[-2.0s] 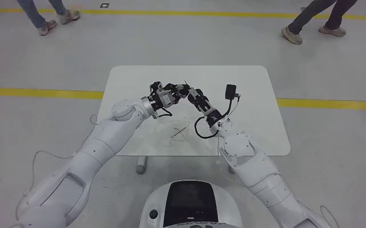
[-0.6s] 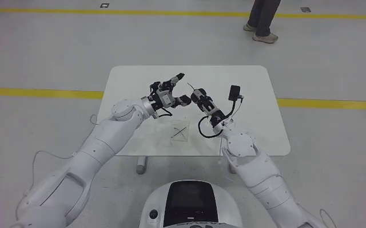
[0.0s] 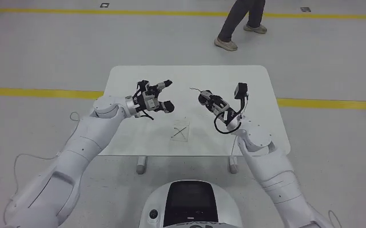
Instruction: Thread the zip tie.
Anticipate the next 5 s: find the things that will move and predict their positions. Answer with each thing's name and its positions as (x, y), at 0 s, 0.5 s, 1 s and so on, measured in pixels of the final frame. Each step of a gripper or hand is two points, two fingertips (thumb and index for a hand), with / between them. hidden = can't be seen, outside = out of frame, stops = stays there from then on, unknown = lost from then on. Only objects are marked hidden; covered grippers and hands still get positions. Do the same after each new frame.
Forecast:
black zip tie: (198, 90) (194, 97) (188, 107) (181, 117) (177, 118) (174, 119) (172, 120) (170, 123) (168, 124) stops
robot's left gripper: (173, 107)/(169, 81) (166, 112)/(164, 87) (160, 121)/(160, 100) (167, 126)/(165, 106) (168, 130)/(168, 110) (170, 131)/(167, 110) (171, 131)/(168, 110) (172, 130)/(169, 113) (173, 126)/(172, 120) (173, 126)/(173, 122) (173, 125)/(173, 124)
robot's right gripper: (201, 92)/(201, 92) (199, 97)/(199, 97) (195, 104)/(195, 104) (191, 115)/(191, 115) (186, 117)/(186, 118) (182, 119)/(182, 119) (180, 120)/(180, 120) (178, 123)/(178, 123) (177, 126)/(177, 126) stops

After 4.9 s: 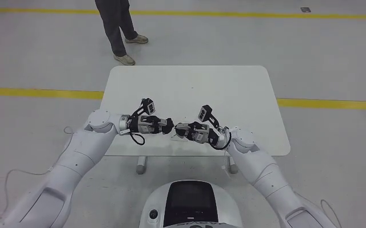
black zip tie: (166, 124) (166, 124) (165, 124) (158, 120) (143, 110) (138, 106) (137, 105) (137, 104) (137, 104) (137, 104) (131, 106)
robot's left gripper: (173, 125)/(173, 124) (173, 125)/(173, 125) (172, 125)/(172, 125) (165, 122)/(165, 122) (148, 108)/(148, 108) (143, 102)/(142, 102) (143, 102)/(142, 102) (143, 102)/(142, 102) (143, 102)/(142, 102) (143, 102)/(142, 102) (134, 104)/(134, 104)
robot's right gripper: (175, 126)/(175, 126) (178, 122)/(175, 131) (181, 118)/(176, 135) (185, 115)/(179, 133) (189, 112)/(180, 136) (172, 111)/(182, 124) (168, 115)/(188, 121) (166, 119)/(193, 117) (167, 123)/(194, 116) (167, 128)/(194, 118) (165, 129)/(192, 119)

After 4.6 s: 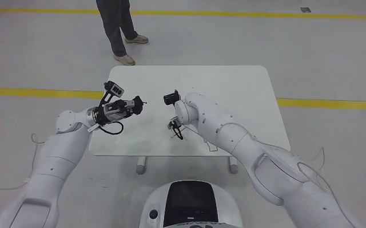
black zip tie: (137, 104) (130, 106) (124, 108) stops
robot's left gripper: (143, 102)/(142, 102) (131, 104)/(131, 104) stops
robot's right gripper: (166, 128)/(194, 118) (165, 130)/(192, 120) (166, 129)/(189, 122) (173, 129)/(184, 125) (176, 132)/(188, 128) (177, 133)/(184, 130) (179, 133)/(185, 130) (181, 135)/(188, 132) (181, 134)/(187, 132) (184, 134)/(184, 134) (183, 132)/(183, 132)

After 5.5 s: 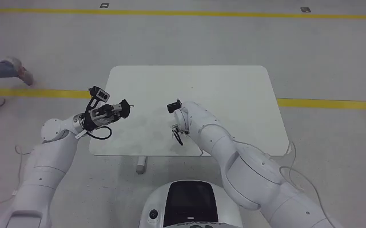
black zip tie: (124, 108) (124, 108) (124, 108) (124, 108) (124, 108) (124, 108) (127, 108) (135, 108) (151, 108) (158, 108) (164, 107)
black zip tie: (181, 131) (181, 126) (179, 122) (177, 120) (175, 120) (178, 115) (178, 111) (176, 108) (181, 101) (181, 96) (183, 95)
robot's left gripper: (130, 106)/(129, 106) (130, 106)/(129, 106) (130, 106)/(129, 106) (130, 106)/(129, 106) (130, 106)/(129, 106) (130, 106)/(129, 106) (130, 106)/(129, 106) (142, 108)/(142, 108) (157, 106)/(157, 106) (164, 106)/(164, 106) (169, 106)/(169, 105)
robot's right gripper: (183, 130)/(183, 130) (180, 126)/(180, 126) (179, 122)/(179, 122) (177, 118)/(177, 118) (172, 120)/(172, 120) (174, 111)/(174, 112) (177, 114)/(177, 114) (175, 109)/(175, 109) (181, 100)/(181, 100) (181, 96)/(181, 96) (183, 94)/(183, 94)

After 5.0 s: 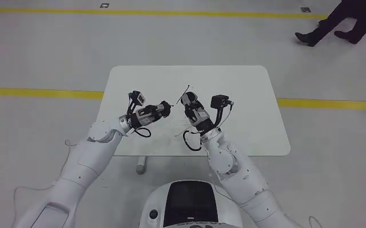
black zip tie: (183, 95) (185, 94) (182, 96) (179, 98) (179, 99) (178, 100) (178, 101) (178, 101) (178, 101) (177, 102) (176, 104)
robot's right gripper: (183, 94)/(183, 94) (185, 93)/(186, 93) (183, 95)/(183, 95) (179, 96)/(180, 96) (179, 97)/(180, 97) (179, 99)/(180, 98) (179, 99)/(179, 99) (179, 100)/(179, 100) (177, 101)/(178, 101) (174, 101)/(183, 99) (169, 108)/(196, 98)

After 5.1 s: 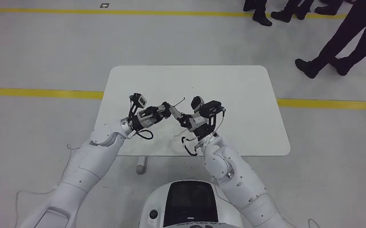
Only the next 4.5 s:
black zip tie: (165, 108) (156, 101) (150, 98) (155, 100) (157, 100) stops
black zip tie: (176, 105) (165, 92) (158, 84) (162, 85) stops
large translucent plastic bag: hidden hidden hidden (328, 191) (330, 160) (326, 127) (326, 108) (325, 103) stops
human hand: outside outside outside outside (349, 128)/(352, 134) (347, 92)/(356, 107) (348, 54)/(355, 78) (350, 48)/(352, 72) (352, 46)/(355, 70) (350, 48)/(354, 74)
robot's left gripper: (171, 106)/(170, 106) (160, 99)/(160, 98) (156, 95)/(156, 95) (160, 97)/(160, 97) (163, 98)/(163, 98) stops
robot's right gripper: (169, 108)/(196, 98) (174, 113)/(207, 94) (173, 113)/(206, 93) (169, 115)/(202, 94) (165, 113)/(192, 95) (165, 106)/(179, 97) (163, 102)/(172, 96) (164, 100)/(170, 96) (164, 99)/(169, 96) (166, 98)/(168, 96)

